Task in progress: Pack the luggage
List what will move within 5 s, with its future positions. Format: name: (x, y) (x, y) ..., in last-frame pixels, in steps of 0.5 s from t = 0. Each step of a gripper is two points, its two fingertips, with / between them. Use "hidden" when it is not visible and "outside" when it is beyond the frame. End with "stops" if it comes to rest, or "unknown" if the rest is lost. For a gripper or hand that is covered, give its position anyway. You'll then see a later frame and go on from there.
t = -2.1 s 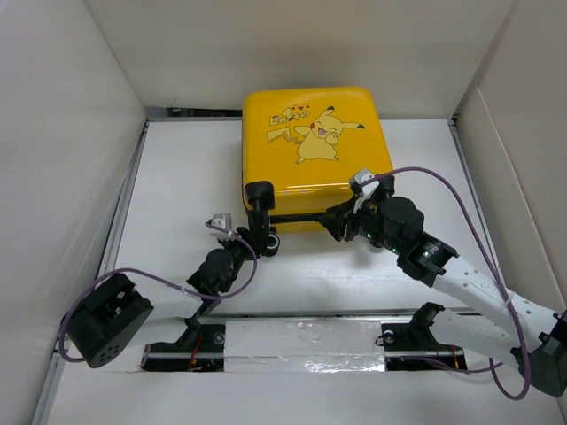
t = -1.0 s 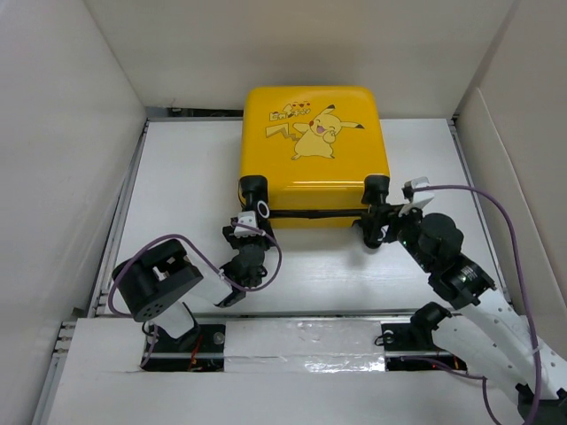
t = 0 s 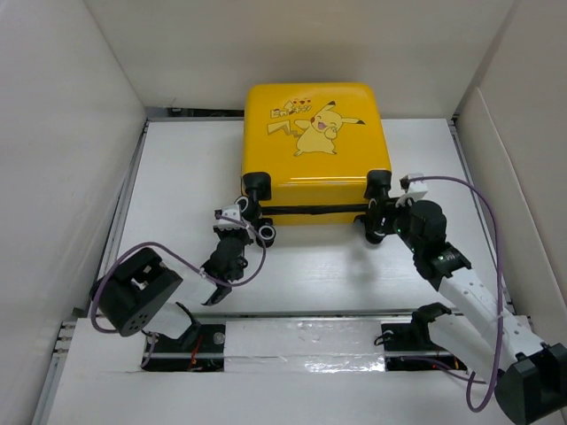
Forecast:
robot's left gripper: (238, 214)/(241, 214) (242, 211)/(252, 211) (231, 210)/(240, 208) (241, 216)/(250, 215) (245, 218)/(253, 217) (262, 227)/(266, 227) (268, 232)/(277, 232) (264, 221)/(274, 221) (266, 220)/(274, 220) (273, 222)/(275, 222) (265, 223)/(280, 225)
robot's right gripper: (370, 209)/(386, 207) (378, 210)/(408, 207) (300, 228)/(310, 219) (252, 225)/(272, 208) (254, 215)/(266, 207) (258, 216)/(270, 208) stops

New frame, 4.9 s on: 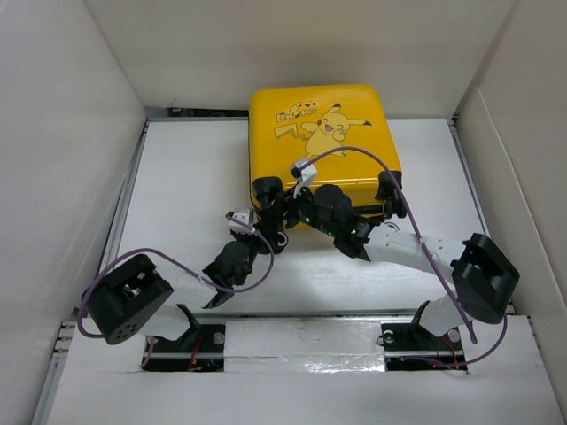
robot's left gripper: (263, 222)/(277, 223) (270, 221)/(278, 223) (270, 218)/(272, 219) (267, 219)/(278, 220) (270, 218)/(275, 218) (269, 220)/(272, 221) (260, 223)/(263, 223) (258, 207)/(260, 208) (259, 213)/(262, 213) (257, 222)/(261, 222) (260, 221)/(269, 221)
robot's right gripper: (257, 212)/(270, 203) (257, 214)/(269, 204) (258, 215)/(270, 205) (260, 213)/(272, 203) (258, 213)/(271, 203) (258, 215)/(271, 205) (259, 224)/(271, 213) (260, 225)/(271, 214) (262, 224)/(273, 212) (250, 220)/(260, 208) (245, 217)/(255, 205)

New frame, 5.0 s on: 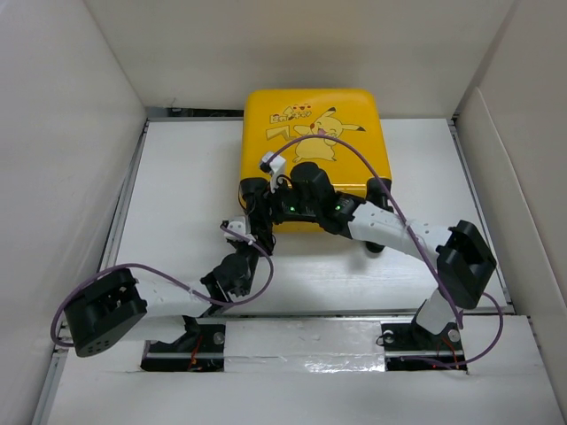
yellow Pikachu suitcase: (315, 163) (315, 161) (315, 160) (318, 160) (321, 163) (325, 168) (325, 168) (325, 168) (326, 167) stops
robot's left gripper: (260, 221)/(269, 221) (254, 217)/(263, 216) (257, 215)/(261, 215) (254, 214)/(258, 214) (243, 213)/(246, 213) (221, 189)/(224, 188) (243, 214)/(248, 214) (259, 229)/(269, 232) (258, 222)/(268, 225) (266, 215)/(268, 216) (258, 210)/(269, 215)
robot's right gripper: (245, 217)/(255, 205) (245, 214)/(255, 202) (244, 213)/(254, 201) (247, 212)/(257, 201) (259, 219)/(268, 207) (281, 232)/(291, 218) (283, 231)/(292, 217) (284, 230)/(293, 217) (285, 231)/(293, 217) (284, 227)/(293, 214) (283, 225)/(292, 213)

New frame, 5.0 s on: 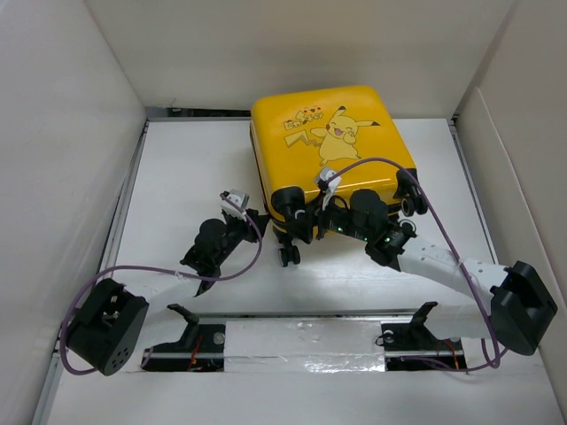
yellow Pikachu suitcase: (329, 164) (329, 165) (330, 166) (330, 166) (331, 166) (333, 166) (339, 166) (342, 166) stops
robot's left gripper: (259, 210)/(269, 215) (260, 192)/(262, 193) (254, 188)/(257, 188) (260, 222)/(268, 225) (262, 218)/(270, 221) (263, 209)/(271, 213) (275, 213)/(284, 221) (298, 234)/(304, 243) (292, 229)/(299, 236) (295, 226)/(301, 232) (299, 227)/(301, 228)
robot's right gripper: (283, 225)/(292, 213) (283, 225)/(293, 212) (285, 230)/(295, 217) (287, 230)/(297, 217) (287, 231)/(296, 217) (288, 230)/(297, 217) (311, 231)/(321, 219) (327, 234)/(335, 223) stops

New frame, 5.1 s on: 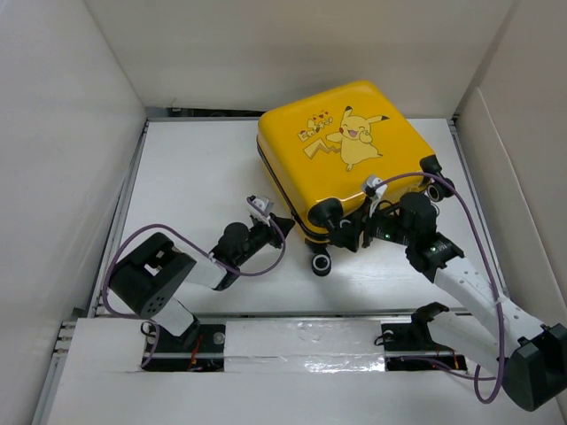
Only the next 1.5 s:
yellow Pikachu suitcase: (344, 164) (343, 164) (333, 170) (331, 172)
robot's left gripper: (292, 219)/(294, 220) (255, 204)/(282, 208) (213, 188)/(240, 184) (201, 190)/(226, 190)
robot's right gripper: (330, 233)/(338, 221) (324, 235)/(333, 223) (276, 248)/(290, 225) (362, 197)/(391, 177)

